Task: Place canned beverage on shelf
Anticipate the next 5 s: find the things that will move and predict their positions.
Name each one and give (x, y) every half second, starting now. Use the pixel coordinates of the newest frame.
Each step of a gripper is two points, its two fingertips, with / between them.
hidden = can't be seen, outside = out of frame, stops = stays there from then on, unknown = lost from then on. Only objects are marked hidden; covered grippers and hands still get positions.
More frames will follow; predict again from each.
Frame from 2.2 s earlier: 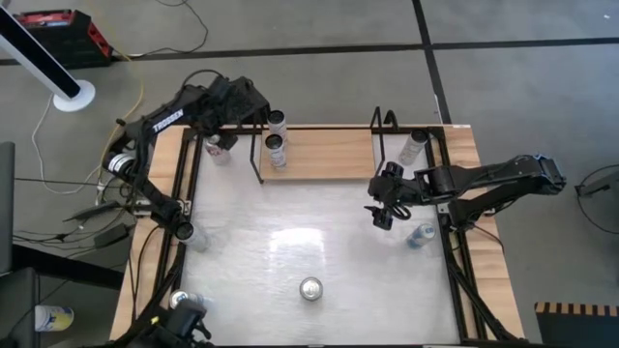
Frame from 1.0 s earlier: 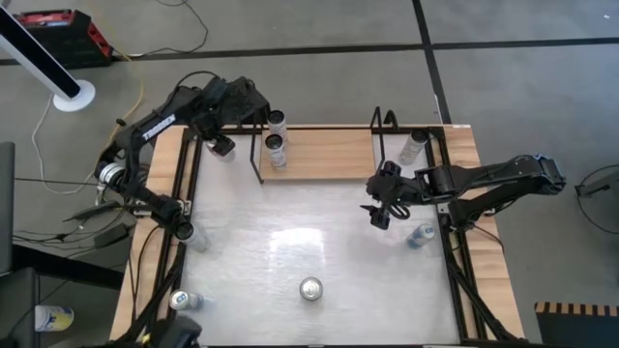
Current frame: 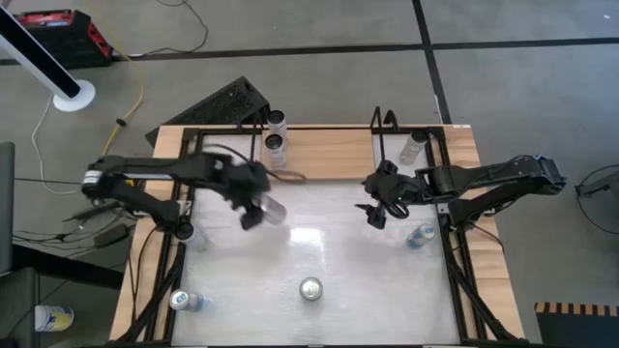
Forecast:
silver can with red lettering: (270, 209) (273, 215) (276, 221) (280, 227) stops
robot's left gripper: (261, 196)/(265, 213) (278, 209)/(280, 227) (279, 209)/(281, 229) (276, 207)/(278, 228) (258, 194)/(262, 215) (259, 210)/(265, 228) (255, 202)/(265, 218) (258, 203)/(265, 215) (261, 208)/(261, 209) (273, 215)/(273, 215) (277, 222)/(277, 222)
robot's right gripper: (355, 206)/(362, 185) (332, 230)/(335, 207) (328, 240)/(329, 218) (325, 242)/(327, 219) (302, 246)/(304, 224) (295, 248)/(298, 226) (289, 252)/(290, 229) (289, 255)/(288, 238) (283, 242)/(283, 242) (282, 236)/(282, 236) (290, 231)/(290, 231)

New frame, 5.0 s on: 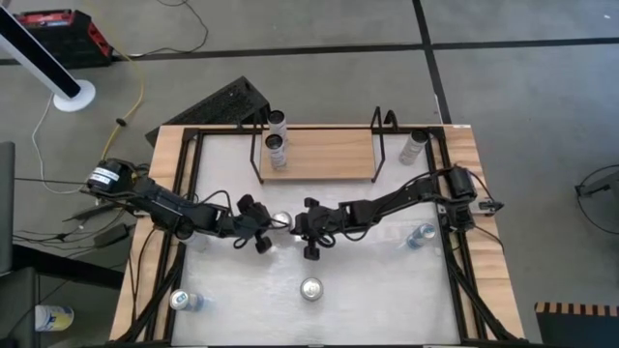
silver can with red lettering: (283, 228) (285, 227) (286, 226) (287, 225) (287, 225) (287, 225) (287, 225) (287, 224) (289, 222) (297, 203) (308, 166)
robot's left gripper: (277, 222)/(277, 222) (278, 227)/(278, 227) (273, 221)/(273, 221) (254, 203)/(254, 203) (236, 215)/(236, 215) stops
robot's right gripper: (290, 231)/(290, 231) (304, 223)/(304, 223) (309, 218)/(309, 217) (299, 214)/(299, 212) (289, 216)/(294, 201) (285, 222)/(290, 199) (277, 225)/(282, 202) (277, 226)/(283, 204) (279, 223)/(284, 205) (288, 202)/(293, 185) (296, 160)/(301, 145)

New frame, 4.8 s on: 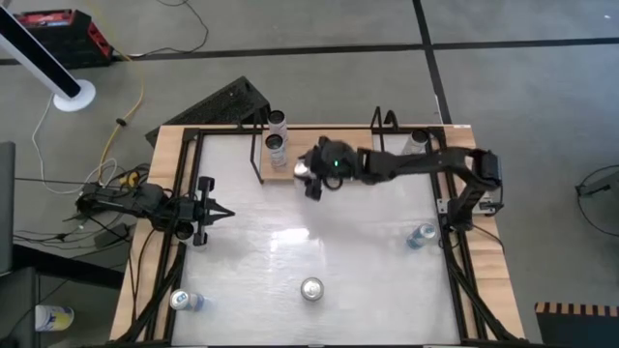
silver can with red lettering: (305, 178) (312, 149) stops
robot's right gripper: (293, 175)/(298, 158) (303, 142)/(309, 128) (302, 145)/(307, 132) (302, 145)/(308, 130) (309, 150)/(314, 133) (317, 171)/(317, 169) (312, 169)/(312, 169) (309, 162)/(309, 162) (306, 163)/(306, 163) (311, 161)/(311, 161) (314, 161)/(314, 161)

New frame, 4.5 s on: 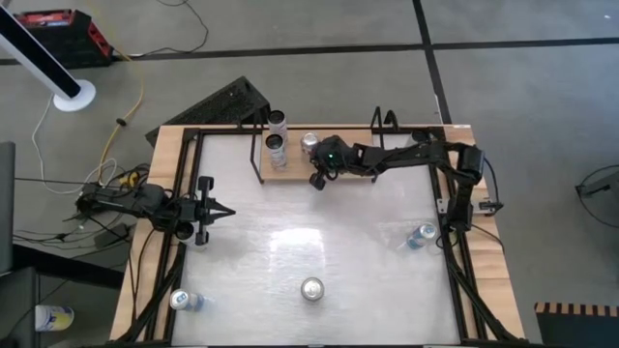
silver can with red lettering: (310, 148) (310, 145) (309, 143) (308, 140) (308, 136) stops
robot's right gripper: (311, 161)/(311, 161) (314, 161)/(314, 161) (317, 151)/(317, 151) (308, 153)/(308, 153) (306, 144)/(306, 144) (307, 140)/(307, 140) (299, 157)/(299, 156) (296, 259)/(296, 258) (293, 289)/(294, 281) (307, 287)/(314, 263) (307, 296)/(311, 268)

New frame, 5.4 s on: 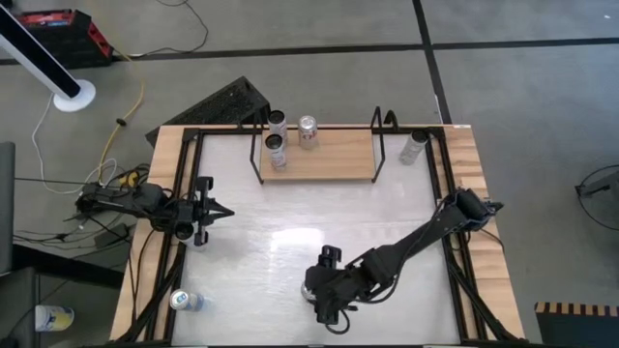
silver can with red lettering: (311, 289) hidden hidden hidden hidden (307, 159) stops
robot's right gripper: (308, 300)/(311, 272) (311, 300)/(315, 272) (309, 303)/(312, 277) (306, 277)/(307, 255) (298, 205)/(299, 186) (303, 167)/(306, 149) (303, 163)/(305, 146) (304, 165)/(307, 147) (304, 165)/(307, 146) (300, 162)/(304, 142) (300, 159)/(304, 139)

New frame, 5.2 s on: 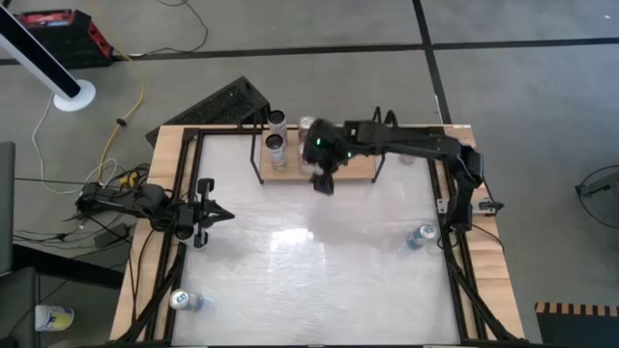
robot's right gripper: (308, 182)/(311, 164) (336, 232)/(336, 228) (393, 248)/(395, 245) (405, 233)/(408, 231) (410, 216)/(413, 215) (434, 249)/(442, 246) (420, 237)/(445, 231) (416, 235)/(443, 230) (418, 236)/(436, 231) (391, 218)/(407, 212) (347, 171)/(358, 159)

